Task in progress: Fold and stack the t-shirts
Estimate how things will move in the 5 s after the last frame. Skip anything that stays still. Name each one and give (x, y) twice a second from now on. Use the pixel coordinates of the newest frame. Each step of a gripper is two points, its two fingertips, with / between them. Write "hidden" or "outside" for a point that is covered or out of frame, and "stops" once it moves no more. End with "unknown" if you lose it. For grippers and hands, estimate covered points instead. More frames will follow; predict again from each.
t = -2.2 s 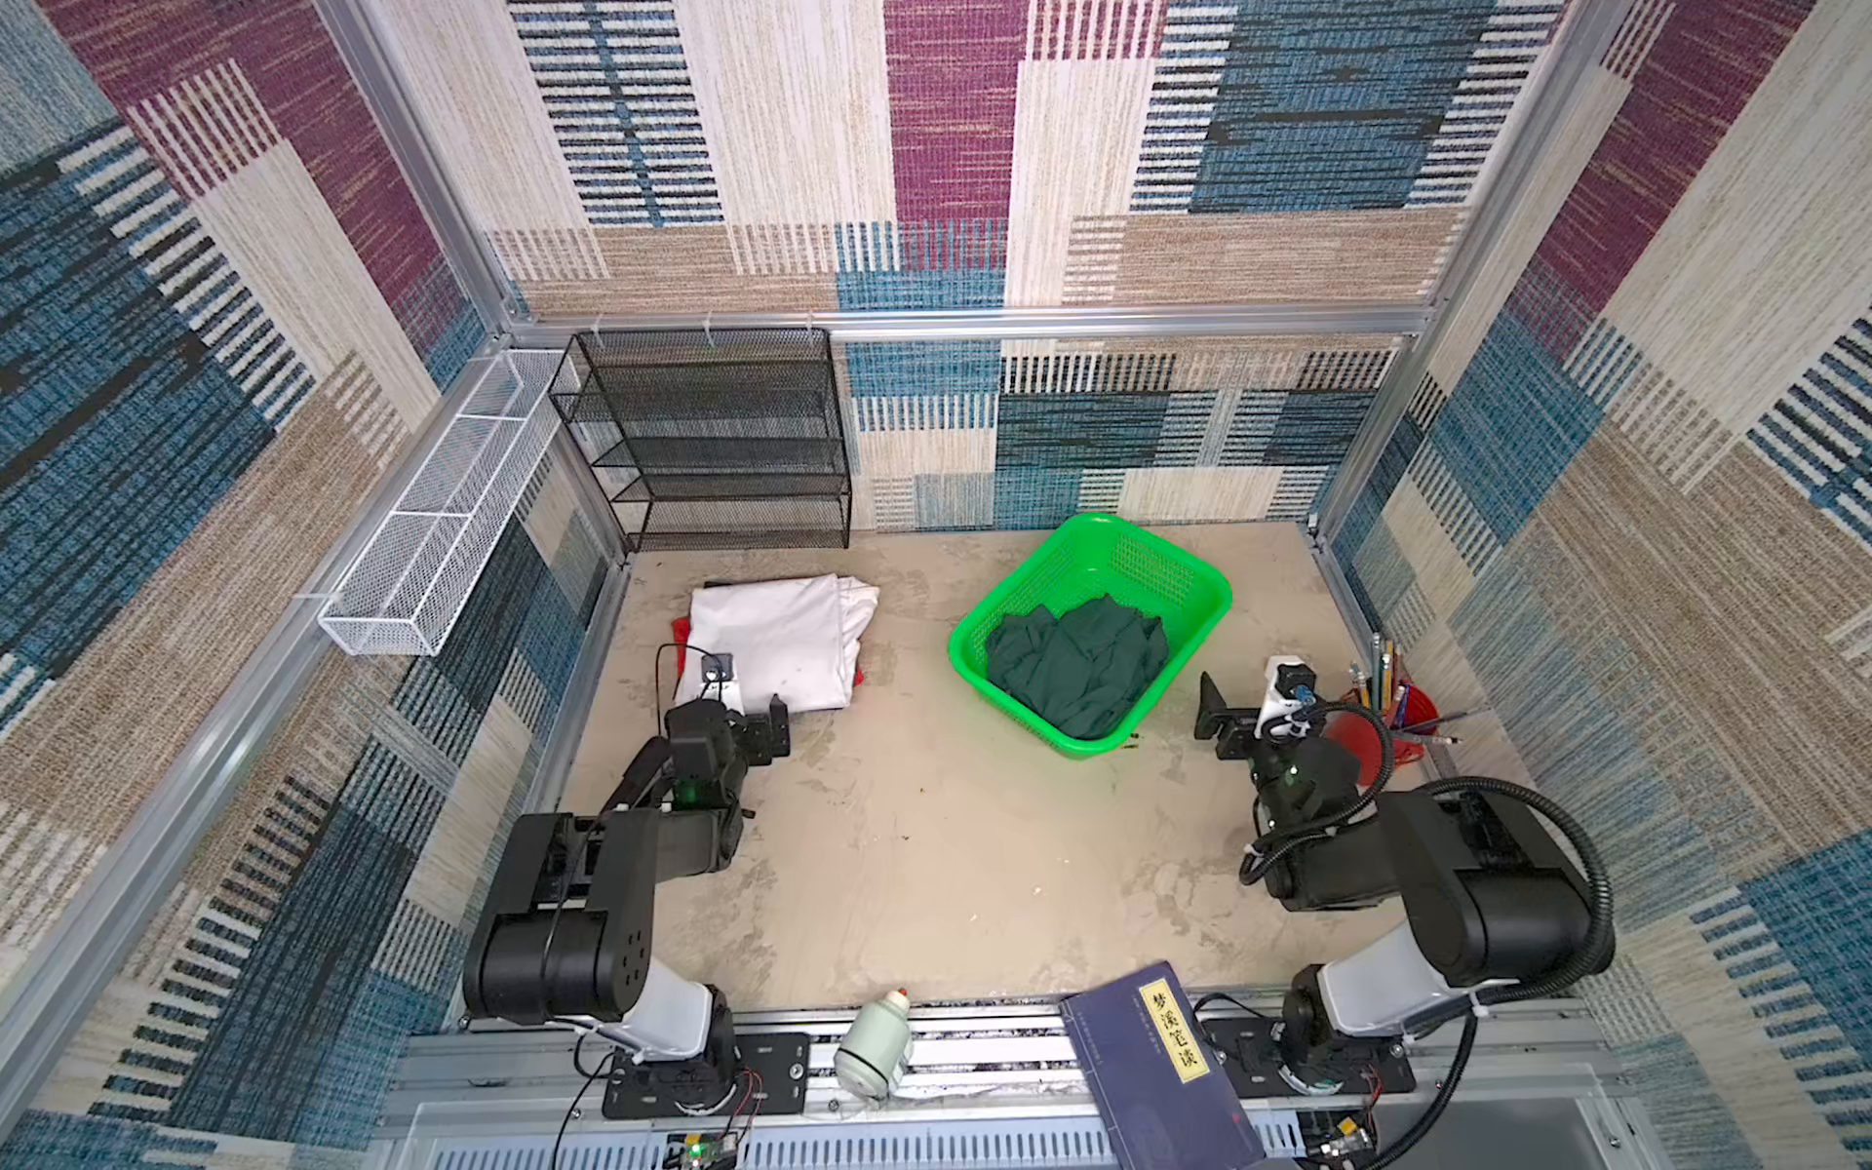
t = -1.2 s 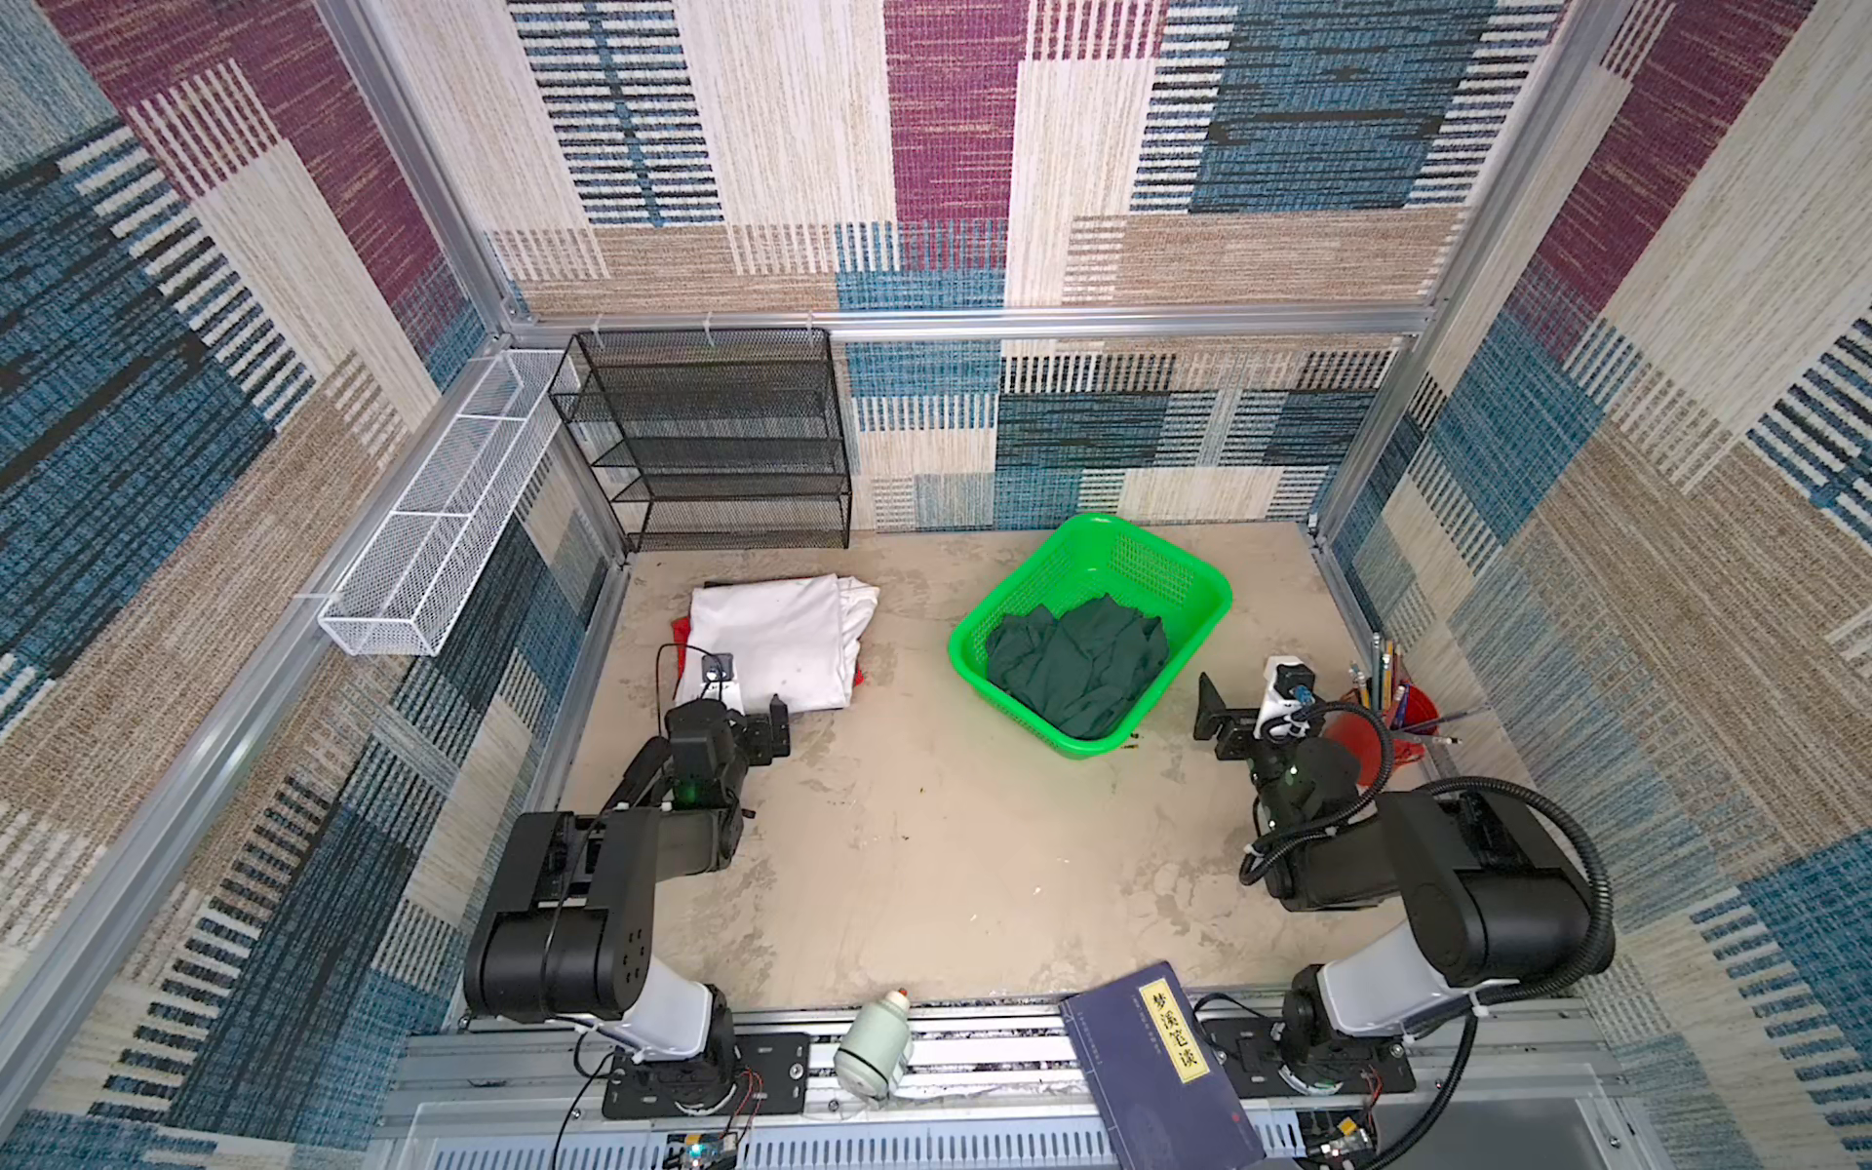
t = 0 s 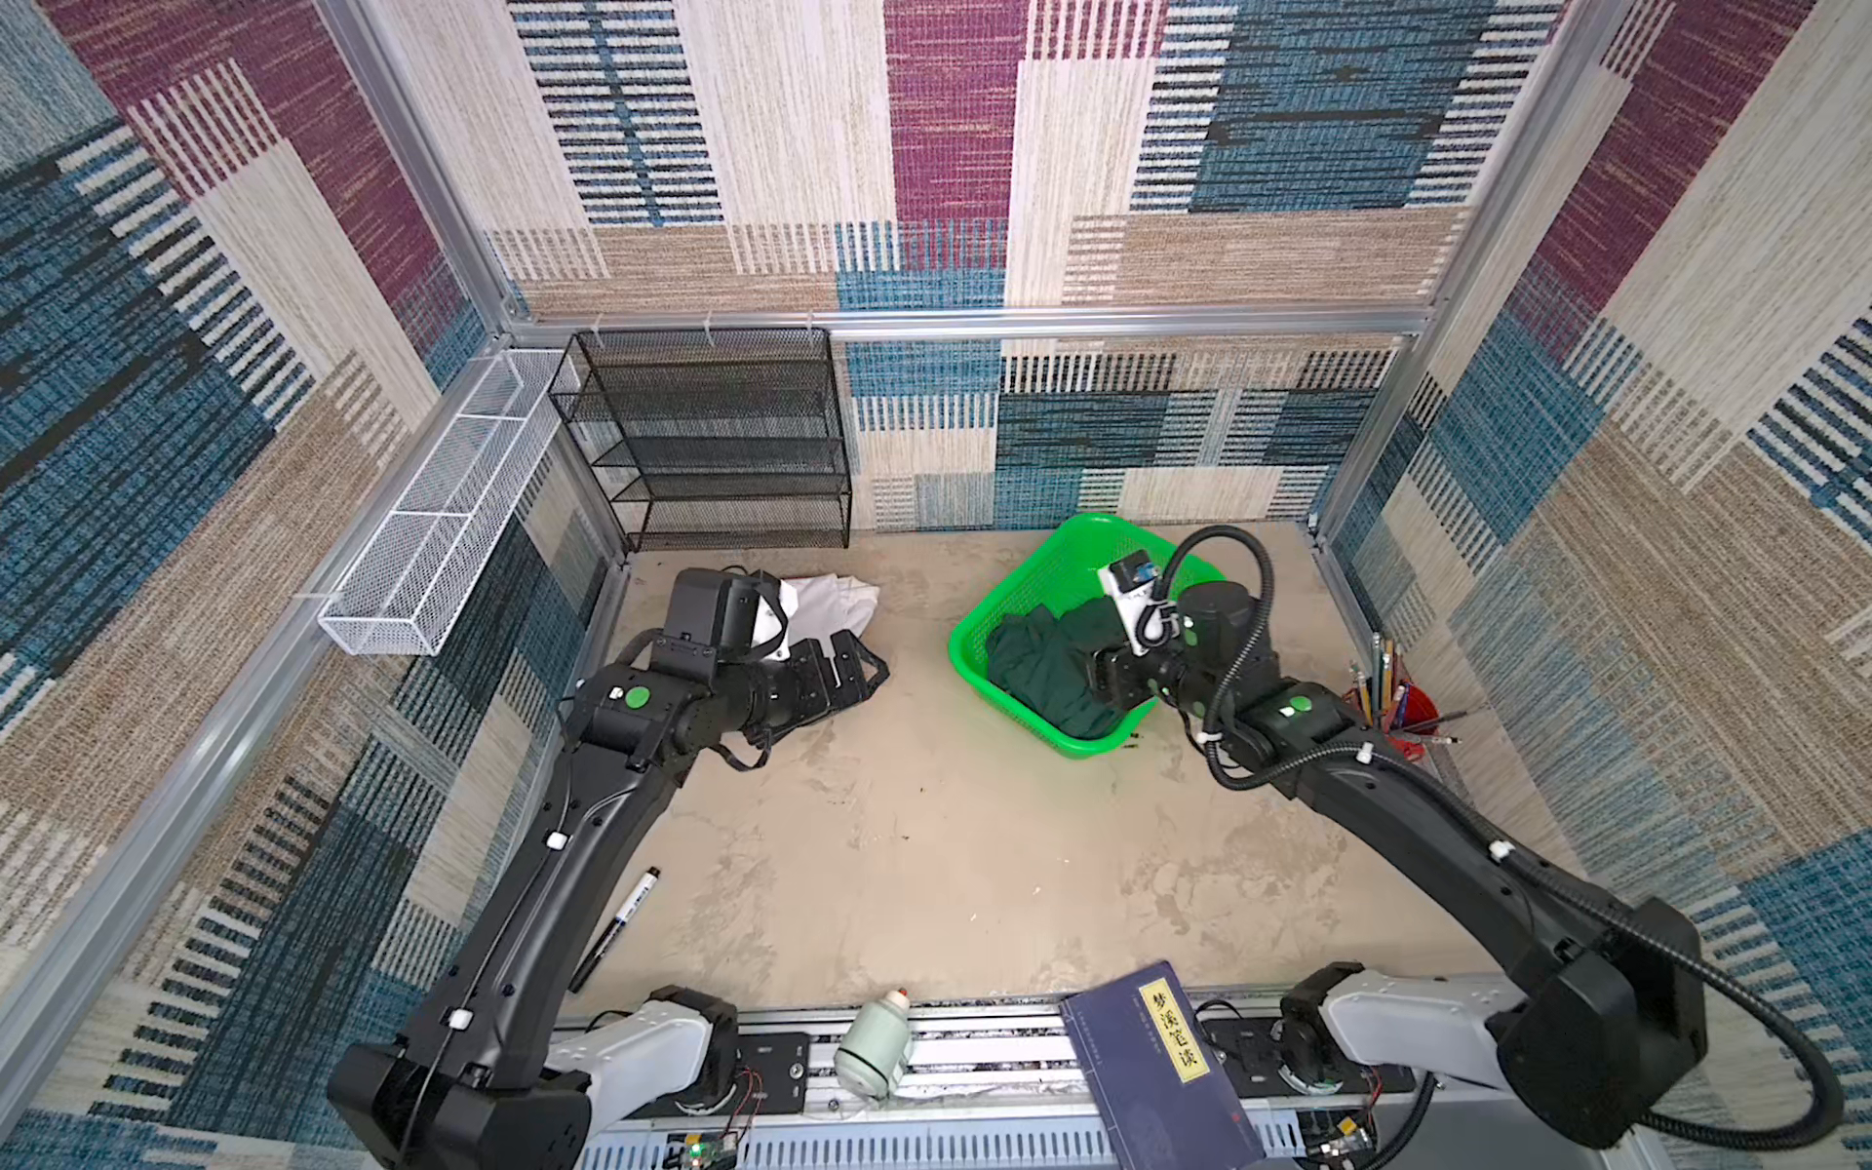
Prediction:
dark green t-shirt: (1076, 664) (1076, 664) (1114, 641) (1176, 600) (1192, 586) (1207, 573) (1216, 564) (1214, 562) (1216, 551) (1206, 519) (1122, 544)
green plastic basket: (1091, 632) (1091, 632) (1131, 610) (1196, 570) (1215, 563) (1235, 555) stops
left gripper: (837, 632)/(886, 673) (854, 641)/(901, 690) (867, 629)/(914, 680) (883, 611)/(933, 661) (909, 582)/(956, 630) (935, 553)/(978, 598) (953, 538)/(993, 583) (959, 544)/(997, 591) (947, 538)/(989, 583) (913, 540)/(962, 577) (871, 599)/(912, 632)
right gripper: (1094, 687)/(1103, 649) (1021, 734)/(1035, 711) (1036, 688)/(1046, 675) (1071, 611)/(1079, 600) (1111, 582)/(1120, 563) (1152, 553)/(1160, 525) (1184, 545)/(1192, 514) (1203, 566)/(1208, 538) (1214, 522)/(1219, 509) (1212, 453)/(1215, 438) (1107, 469)/(1110, 454)

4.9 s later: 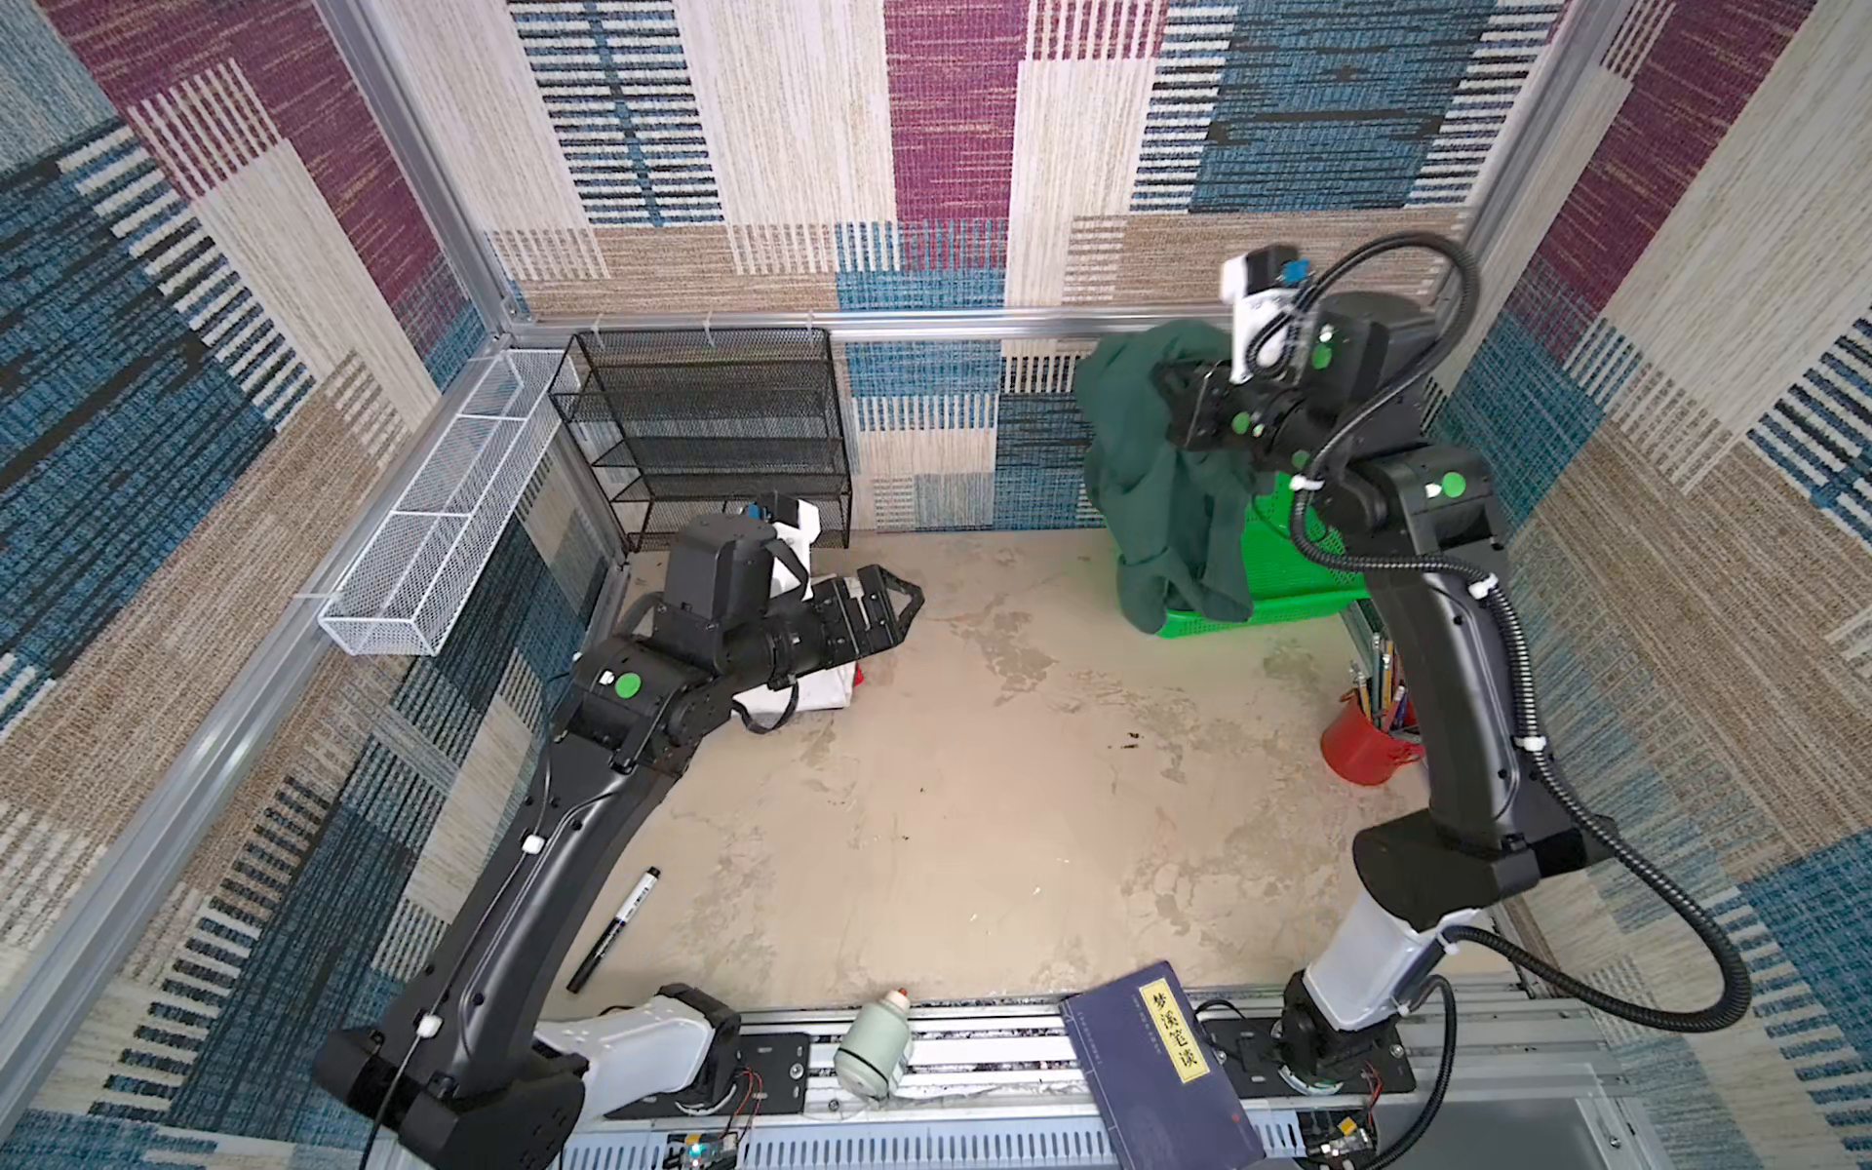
dark green t-shirt: (1167, 474) (997, 737) (986, 737) (986, 737) (988, 732) (1004, 691) (1017, 670) (1011, 770) (1024, 778) (1023, 777) (1019, 759)
left gripper: (875, 567)/(921, 597) (860, 687)/(886, 731) (900, 707)/(914, 753) (954, 685)/(958, 724) (954, 700)/(943, 728) (911, 638)/(906, 657) (874, 596)/(875, 607) (872, 660)/(877, 669) (892, 636)/(895, 644) (896, 639)/(899, 647) (931, 607)/(934, 616)
right gripper: (1167, 386)/(1170, 371) (942, 696)/(945, 682) (1027, 677)/(1035, 639) (1117, 735)/(1125, 700) (1106, 697)/(1109, 682) (1151, 635)/(1154, 622) (1203, 582)/(1203, 563) (1265, 606)/(1253, 540) (1154, 749)/(1178, 713) (1125, 805)/(1138, 767) (1132, 789)/(1138, 773)

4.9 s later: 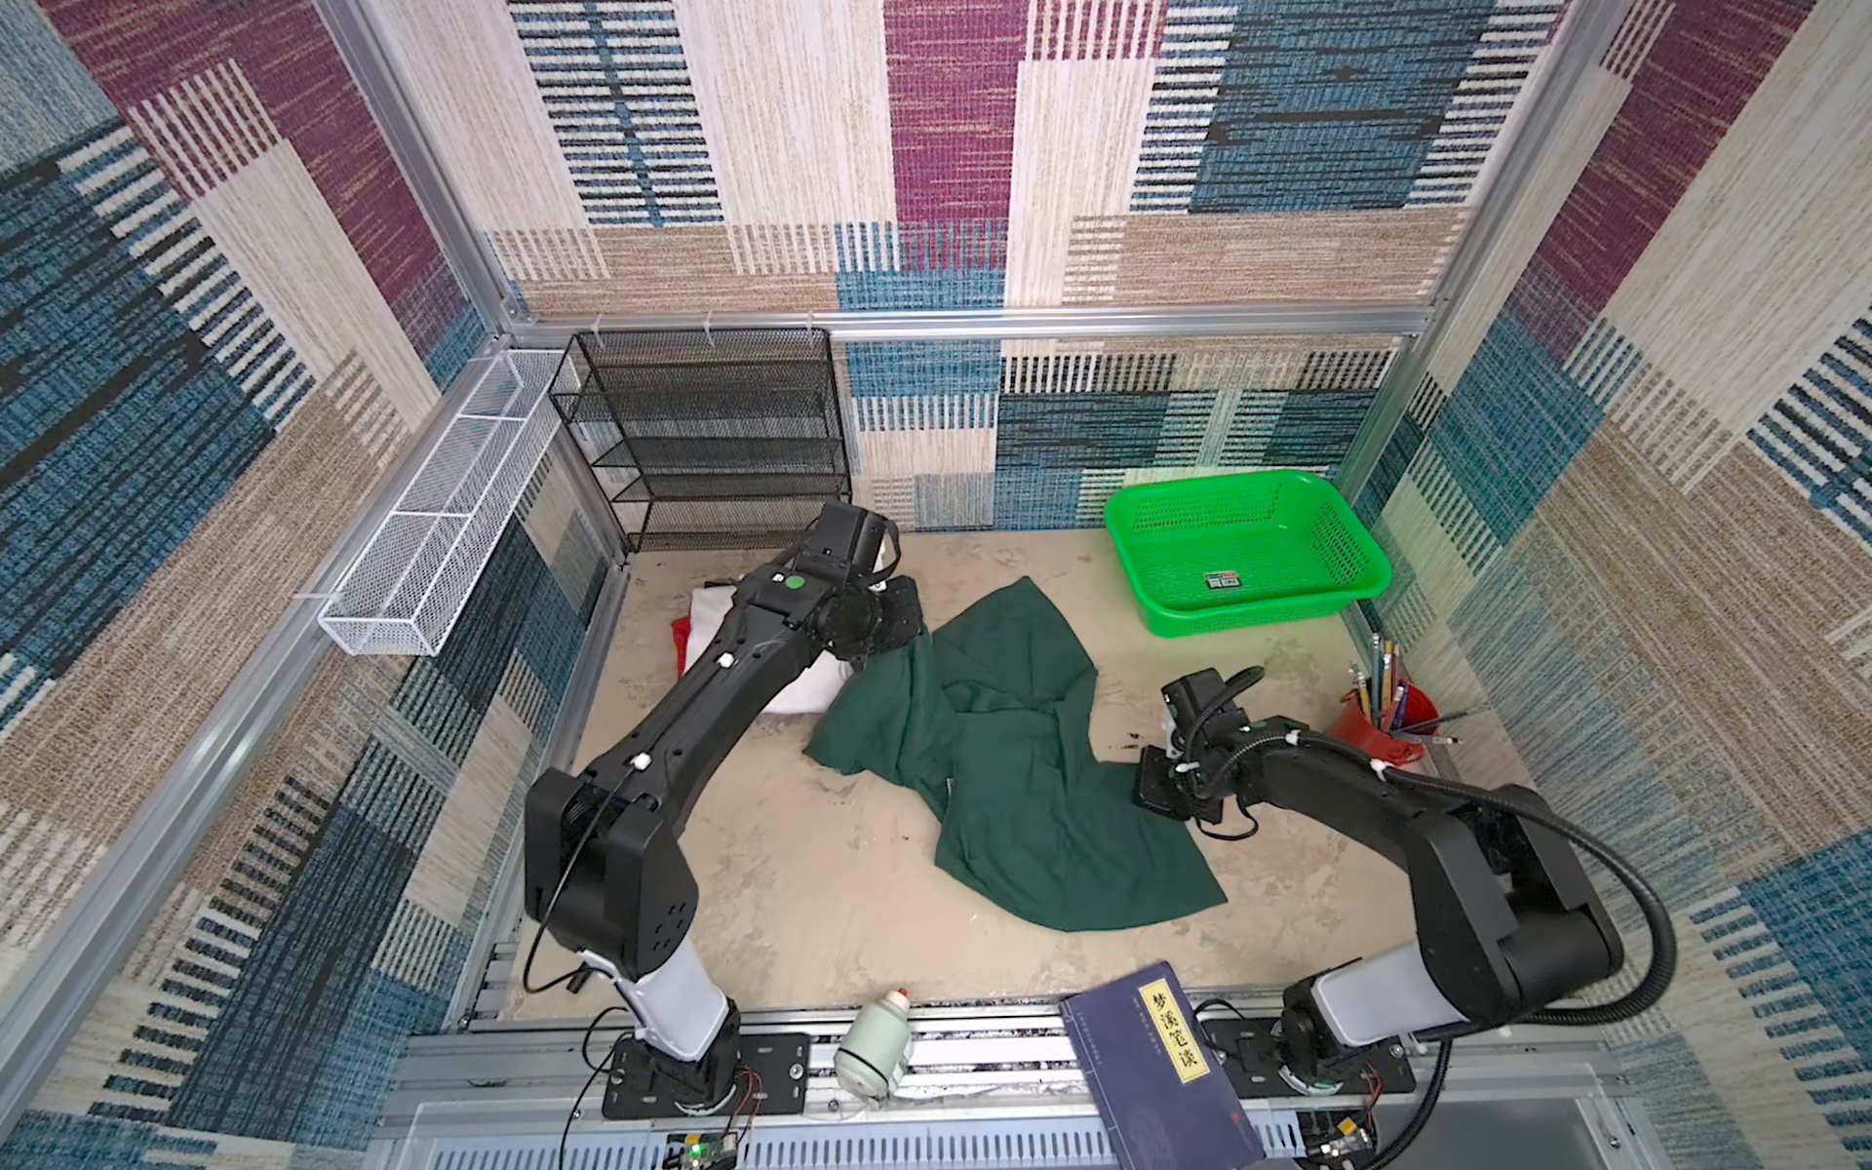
dark green t-shirt: (1018, 769) (1030, 690) (980, 727) (980, 745) (980, 741) (980, 740) (980, 740) (985, 733) stops
left gripper: (918, 626)/(921, 635) (1012, 486)/(1015, 494) (859, 507)/(890, 529) (767, 773)/(829, 748) (841, 852)/(905, 847) (869, 870)/(933, 875) (864, 879)/(928, 893) (877, 899)/(937, 916) (883, 906)/(934, 917) (880, 900)/(923, 908) (874, 900)/(900, 906)
right gripper: (1135, 790)/(1141, 772) (1114, 787)/(1120, 778) (927, 795)/(937, 777) (964, 727)/(987, 683) (1089, 749)/(1110, 702) (1108, 754)/(1129, 710) (1116, 752)/(1137, 711) (1127, 766)/(1147, 725) (1131, 772)/(1152, 731) (1137, 772)/(1158, 735) (1148, 780)/(1169, 750)

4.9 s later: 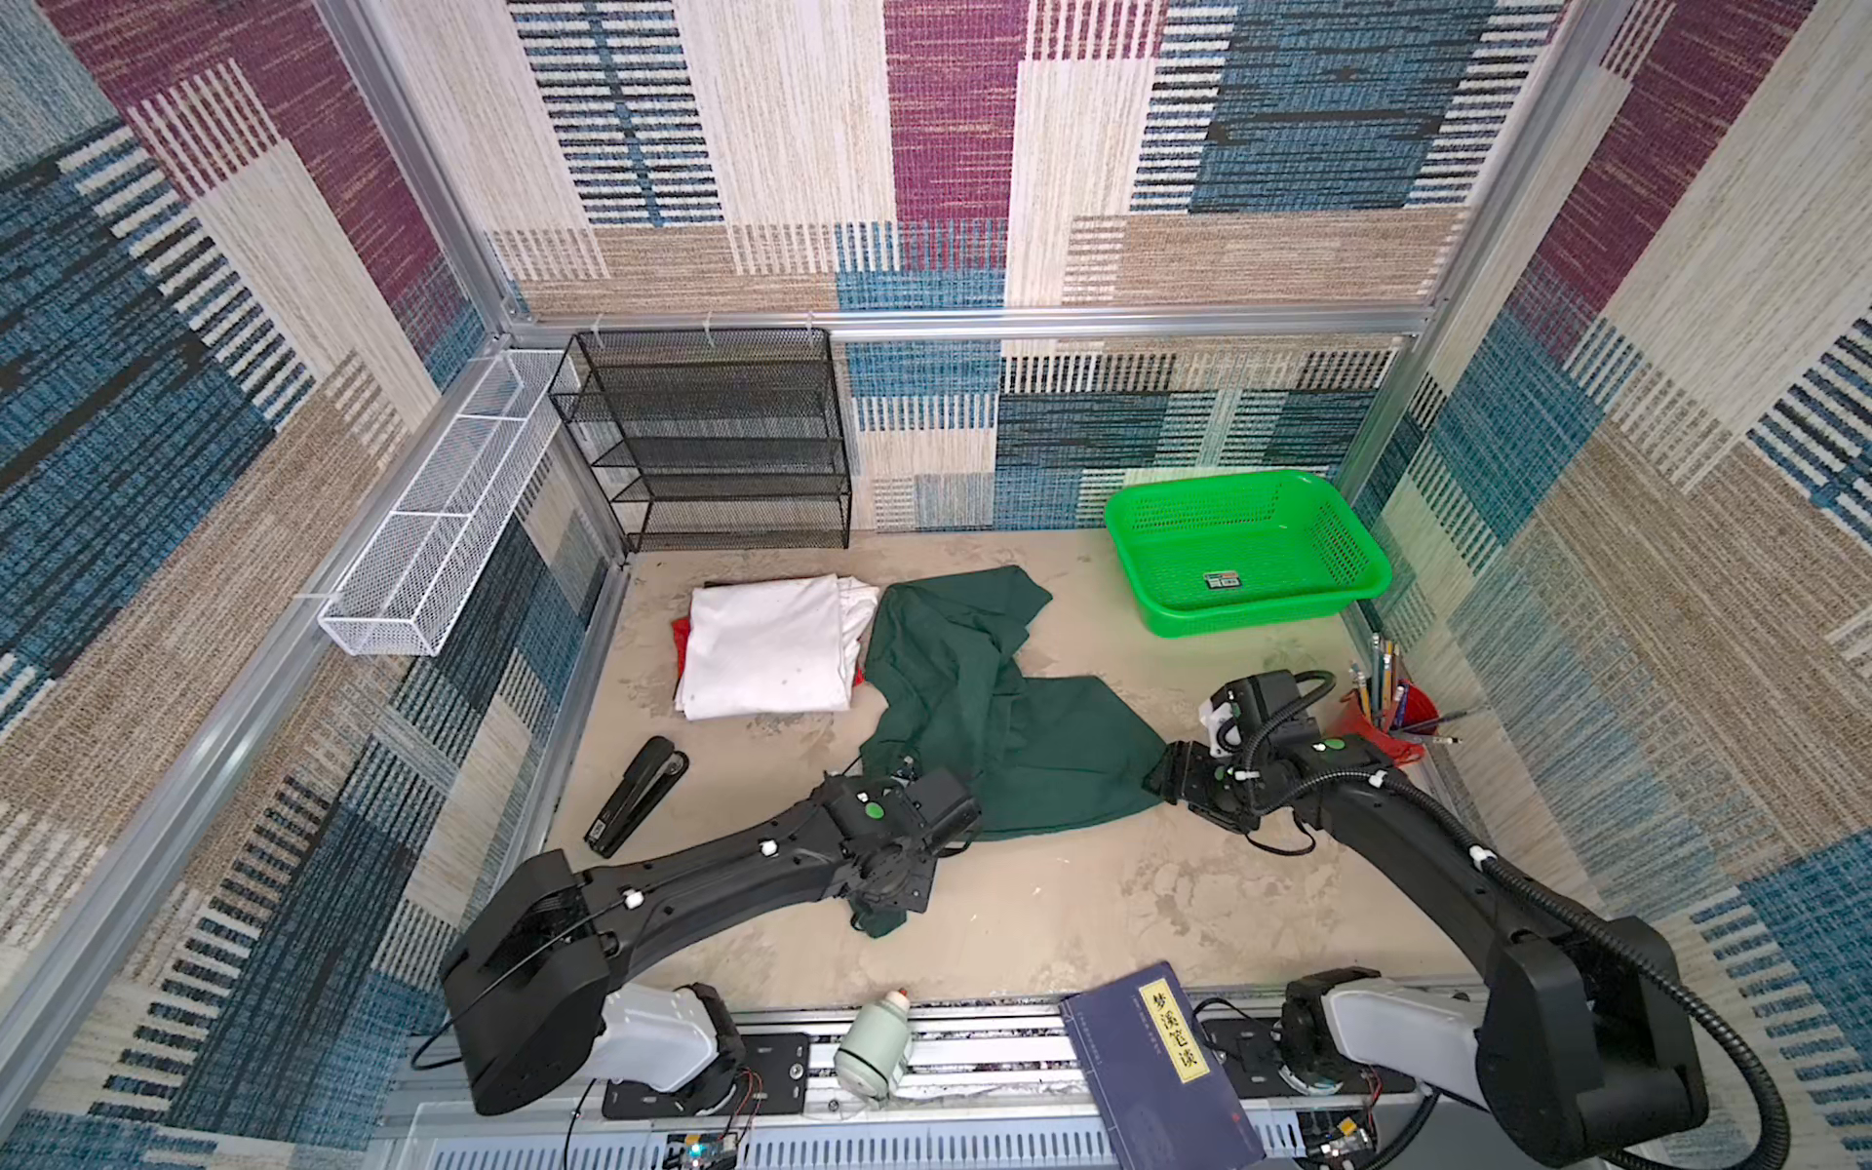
dark green t-shirt: (992, 728) (994, 725) (991, 715) (968, 677) (920, 641) (873, 605) (879, 691) (918, 780) (943, 806) (940, 775) (946, 781)
left gripper: (878, 907)/(907, 913) (860, 875)/(872, 877) (853, 830)/(864, 834) (777, 648)/(787, 654) (477, 512)/(494, 517) (178, 376)/(202, 380) (251, 344)/(271, 345) (531, 469)/(545, 469) (701, 581)/(712, 582) (716, 555)/(728, 558) (767, 694)/(811, 688)
right gripper: (1144, 781)/(1167, 749) (1167, 775)/(1179, 755) (1176, 734)/(1182, 725) (1226, 586)/(1233, 577) (1360, 491)/(1371, 481) (1494, 395)/(1509, 384) (1436, 421)/(1452, 409) (1287, 541)/(1298, 531) (1182, 605)/(1189, 597) (1127, 539)/(1133, 530) (1106, 668)/(1126, 644)

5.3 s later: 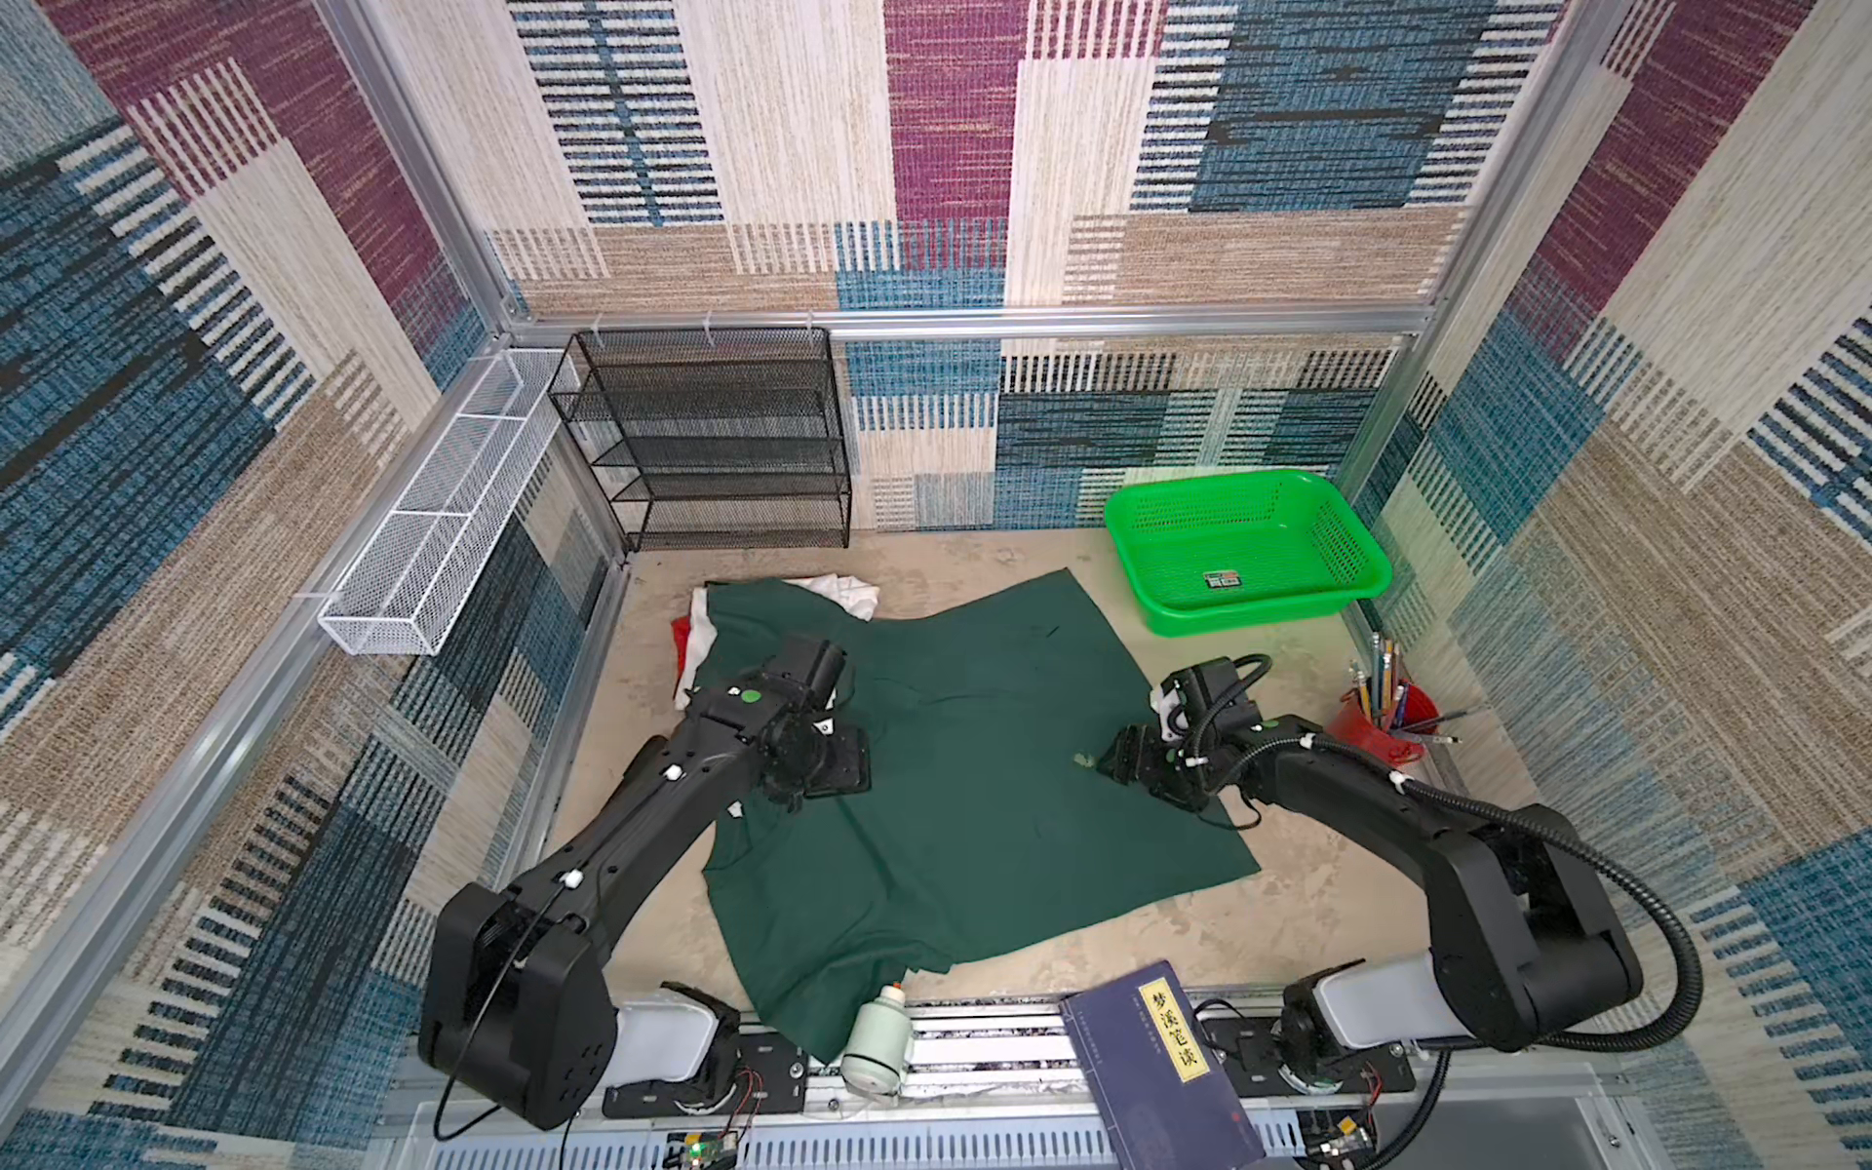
left gripper: (801, 796)/(869, 784) (836, 846)/(923, 845) (878, 872)/(965, 889) (823, 828)/(905, 822) (784, 825)/(862, 802) (755, 849)/(831, 813) (718, 741)/(774, 733) (697, 555)/(722, 600) (711, 550)/(734, 590) (721, 550)/(740, 589) (730, 555)/(740, 581)
right gripper: (1097, 766)/(1126, 731) (1125, 817)/(1153, 781) (1167, 869)/(1199, 831) (1102, 737)/(1128, 697) (1085, 712)/(1109, 670) (1100, 757)/(1125, 714) (1099, 737)/(1121, 693) (1078, 657)/(1093, 616) (1068, 643)/(1082, 606) stops

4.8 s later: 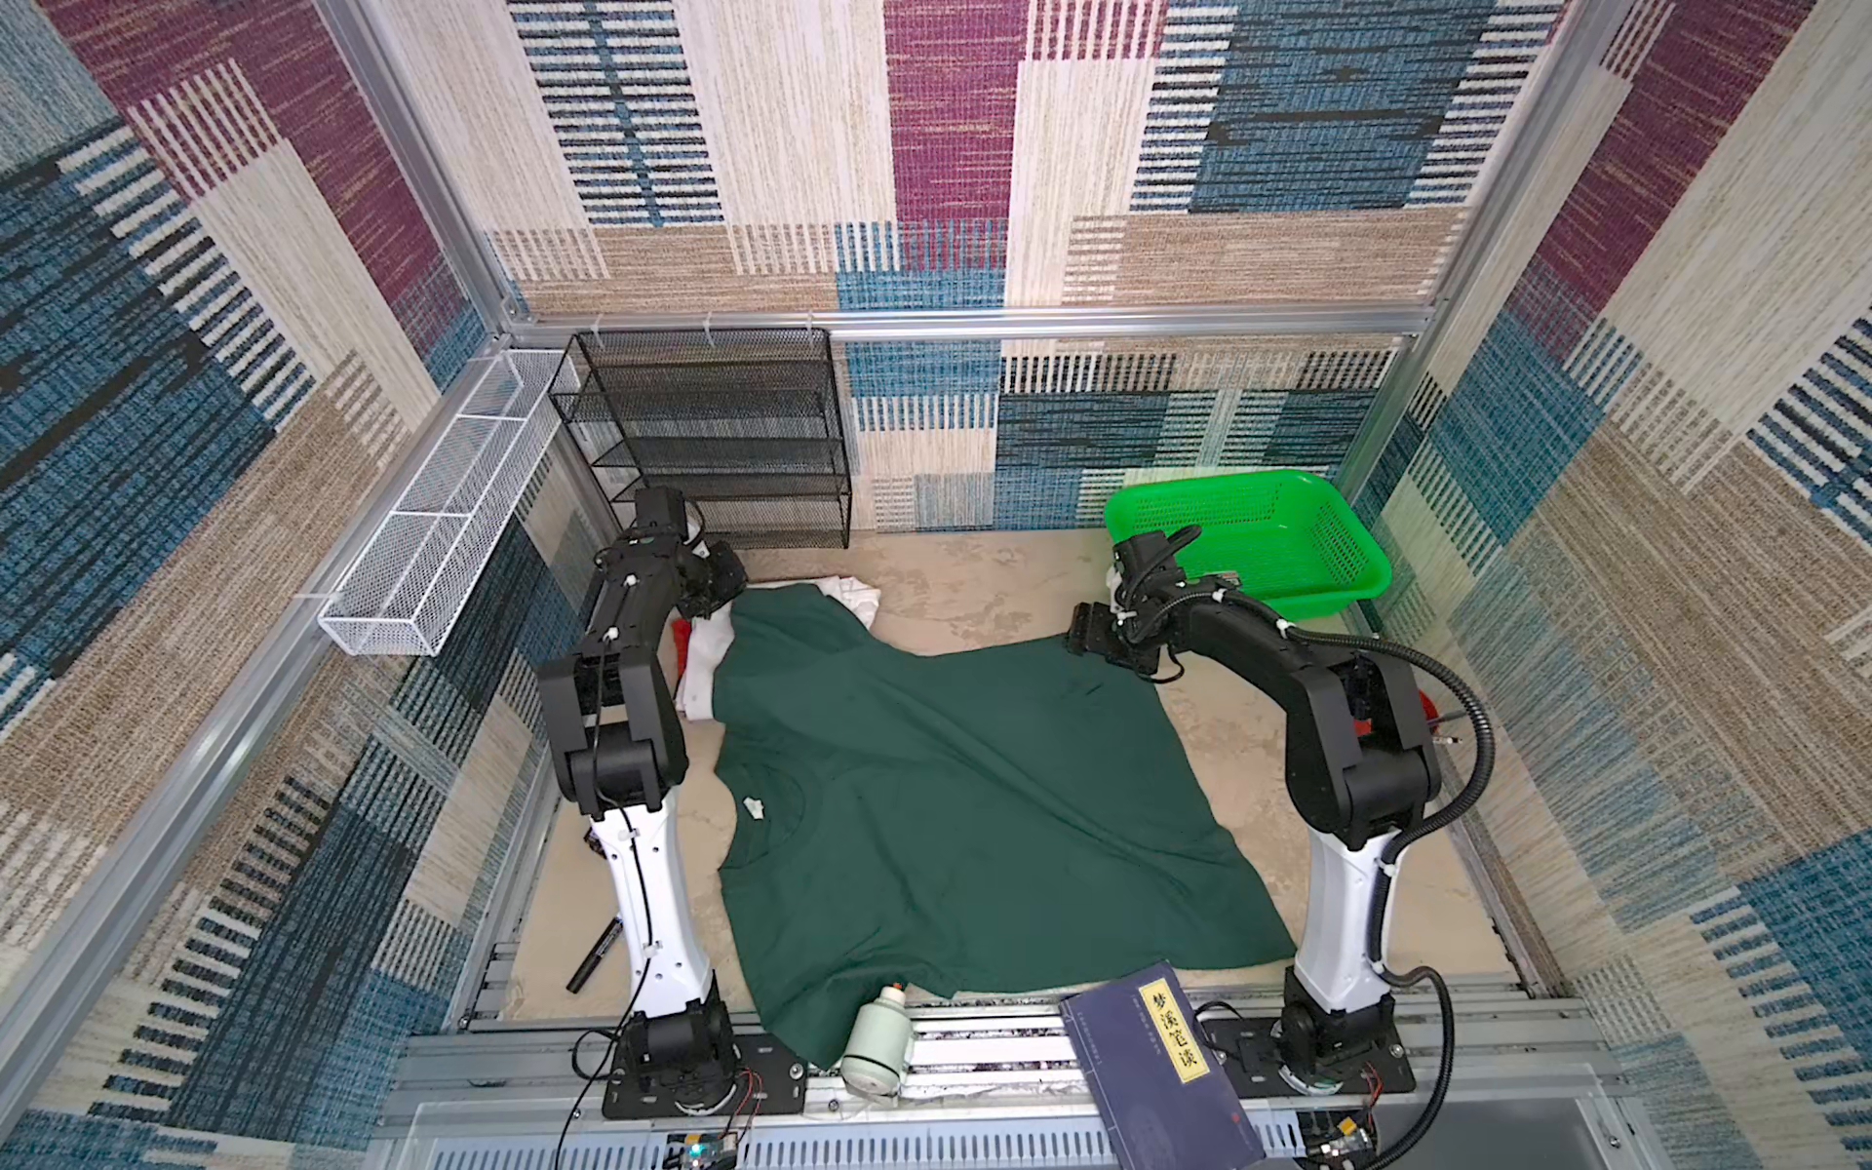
left gripper: (725, 550)/(743, 588) (734, 562)/(737, 573) (729, 559)/(732, 568) (729, 585)/(732, 594) (731, 587)/(734, 596) (731, 569)/(734, 578) (722, 555)/(725, 564) (712, 595)/(715, 603) (721, 689)/(722, 701) (729, 789)/(720, 824) (774, 786)/(816, 778)
right gripper: (1068, 643)/(1082, 608) (1073, 635)/(1088, 600) (1087, 624)/(1099, 591) (1077, 634)/(1085, 617) (1079, 630)/(1088, 620) (1091, 594)/(1097, 585) (1120, 587)/(1126, 579) (1136, 615)/(1142, 607) (1149, 666)/(1155, 655) (1168, 699)/(1176, 671) (1143, 706)/(1154, 667)

